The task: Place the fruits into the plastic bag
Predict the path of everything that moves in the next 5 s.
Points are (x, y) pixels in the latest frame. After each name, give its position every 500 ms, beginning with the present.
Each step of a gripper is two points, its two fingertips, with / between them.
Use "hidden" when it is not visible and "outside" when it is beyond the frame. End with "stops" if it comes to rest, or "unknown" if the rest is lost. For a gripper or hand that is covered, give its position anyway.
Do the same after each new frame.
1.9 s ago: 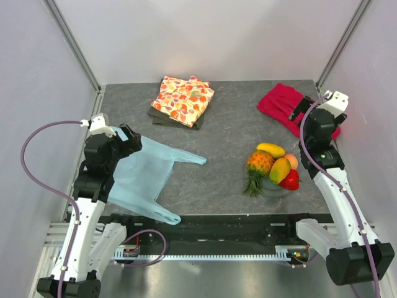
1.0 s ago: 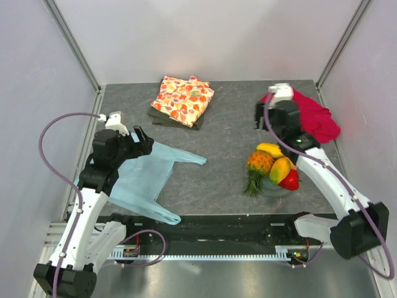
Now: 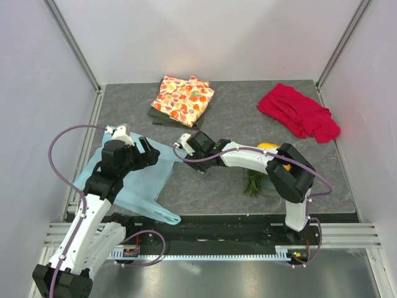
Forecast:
light blue plastic bag: (133, 174) (133, 174) (135, 173) (152, 164) (151, 165) (153, 165) (157, 166) (161, 167) (162, 165) stops
robot's left gripper: (140, 156)/(158, 152) (142, 161)/(159, 157) (147, 164)/(164, 160) (171, 163)/(189, 166) (172, 158)/(190, 163) (176, 161)/(186, 164) (181, 163)/(181, 163) (184, 158)/(184, 158) (179, 153)/(179, 153) (179, 145)/(179, 145) (180, 145)/(180, 145)
robot's right gripper: (200, 168)/(208, 155) (200, 166)/(206, 156) (206, 158)/(206, 158) (221, 150)/(221, 150) (220, 155)/(220, 155) (220, 154)/(220, 154) (220, 153)/(222, 152) (218, 150)/(231, 141) (219, 132)/(237, 122) (258, 121)/(281, 124) (292, 149)/(310, 159)

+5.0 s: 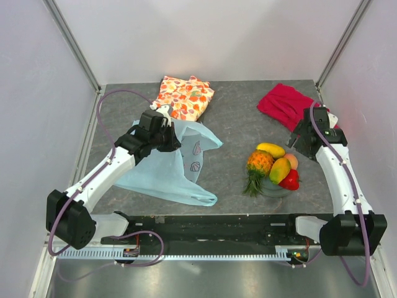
orange-green mango: (280, 171) (279, 172) (279, 172) (279, 172) (279, 172) (279, 172) (279, 171) (281, 165) (271, 152) (229, 151) (203, 161)
robot's left gripper: (180, 145)/(180, 145) (181, 145)/(181, 145) (181, 146)/(181, 146) (181, 148)/(181, 148) (180, 149)/(180, 149) (180, 150)/(180, 150) (180, 150)/(180, 150) (180, 150)/(180, 150) (183, 152)/(183, 152) (188, 149)/(188, 149) (187, 146)/(187, 146)
robot's right gripper: (292, 147)/(310, 157) (283, 158)/(299, 169) (281, 156)/(297, 168) (277, 163)/(292, 175) (274, 162)/(289, 174) (276, 164)/(287, 173) (277, 165)/(287, 173) (280, 160)/(290, 168) (277, 147)/(287, 153) (228, 139)/(236, 139) (200, 157)/(209, 154)

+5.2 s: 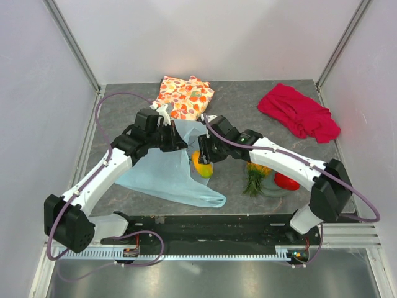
light blue plastic bag: (167, 164) (170, 168) (169, 169) (167, 169) (167, 170) stops
orange-green mango: (202, 164) (175, 172) (157, 179) (153, 180) (152, 180) (152, 181) (154, 179) stops
robot's left gripper: (187, 145)/(187, 145) (187, 147)/(187, 147) (186, 148)/(186, 148) (183, 146)/(183, 146) (183, 148)/(183, 148) (182, 151)/(182, 151) stops
robot's right gripper: (200, 161)/(208, 158) (200, 156)/(202, 156) (199, 153)/(209, 151) (218, 144)/(240, 141) (255, 144)/(277, 149) (258, 155)/(279, 163) (254, 153)/(273, 162) (254, 152)/(273, 161) (255, 158)/(275, 166) stops

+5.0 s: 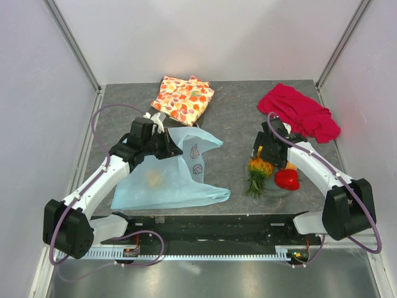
light blue plastic bag: (164, 172) (165, 172) (166, 172) (167, 172) (169, 172) (170, 172) (170, 171) (172, 168) (175, 168) (178, 172) (180, 172)
orange-green mango: (154, 179) (155, 179) (158, 178) (159, 179) (161, 179) (162, 180) (162, 178) (166, 180) (170, 181) (174, 181) (173, 185)
small pineapple: (259, 174) (259, 176) (250, 169) (229, 161) (216, 158) (209, 157) (205, 154) (205, 141) (206, 140) (200, 152) (194, 157)
robot's left gripper: (182, 152)/(182, 152) (182, 153)/(182, 153) (187, 153)/(187, 153) (188, 152)/(188, 152) (190, 154)/(190, 154) (194, 155)/(194, 155) (197, 150)/(197, 150) (196, 153)/(196, 153) (195, 154)/(195, 154) (197, 147)/(197, 147) (197, 145)/(197, 145)
robot's right gripper: (254, 158)/(273, 165) (253, 161)/(273, 167) (248, 153)/(267, 157) (212, 158)/(225, 155) (201, 151)/(213, 149) (201, 143)/(215, 141) (196, 141)/(211, 140) (200, 121)/(216, 122) (202, 119)/(217, 123) (193, 145)/(208, 148) (186, 160)/(201, 163)

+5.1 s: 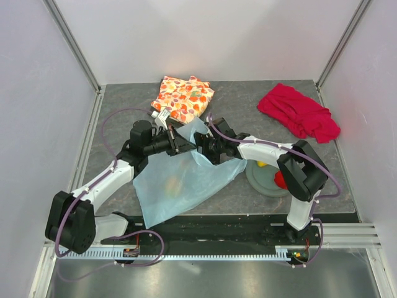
light blue plastic bag: (180, 173) (179, 174) (177, 177) (177, 177) (176, 178) (176, 178) (176, 178) (176, 177) (178, 176) (193, 157) (200, 143)
orange-green mango: (173, 186) (172, 188) (169, 192) (168, 192) (168, 192) (169, 191) (169, 191) (169, 191) (171, 191) (191, 185) (195, 174)
robot's left gripper: (196, 146)/(196, 146) (192, 148)/(192, 148) (190, 152)/(190, 152) (188, 156)/(188, 156) (177, 140)/(191, 140) (193, 118)/(210, 126) (198, 116)/(214, 126) (201, 122)/(215, 132) (203, 124)/(203, 124) (192, 86)/(192, 86) (170, 109)/(170, 109)
robot's right gripper: (186, 160)/(201, 164) (193, 156)/(208, 159) (208, 146)/(225, 148) (221, 148)/(240, 152) (234, 148)/(254, 156) (236, 159)/(255, 169) (232, 163)/(250, 175) (230, 164)/(246, 176) (234, 167)/(234, 167) (233, 108)/(233, 108) (235, 91)/(235, 91)

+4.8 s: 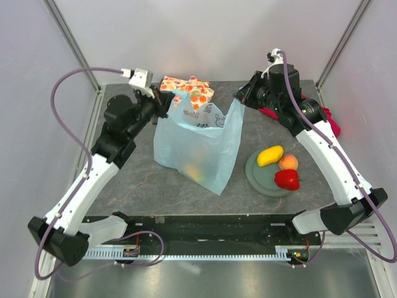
robot's left gripper: (174, 92)/(174, 92) (161, 131)/(165, 131) (161, 106)/(180, 113) (179, 89)/(198, 100) (179, 75)/(200, 85) (188, 88)/(188, 88) (173, 106)/(173, 106) (172, 111)/(172, 111) (169, 113)/(169, 113) (170, 116)/(170, 116) (171, 116)/(171, 116)
robot's right gripper: (235, 94)/(235, 94) (230, 100)/(230, 100) (217, 116)/(217, 116) (216, 117)/(216, 117) (216, 117)/(216, 117) (218, 120)/(229, 117) (255, 104)/(278, 108) (280, 106)/(302, 117) (282, 156)/(302, 167) (282, 175)/(303, 184) (275, 174)/(295, 182)

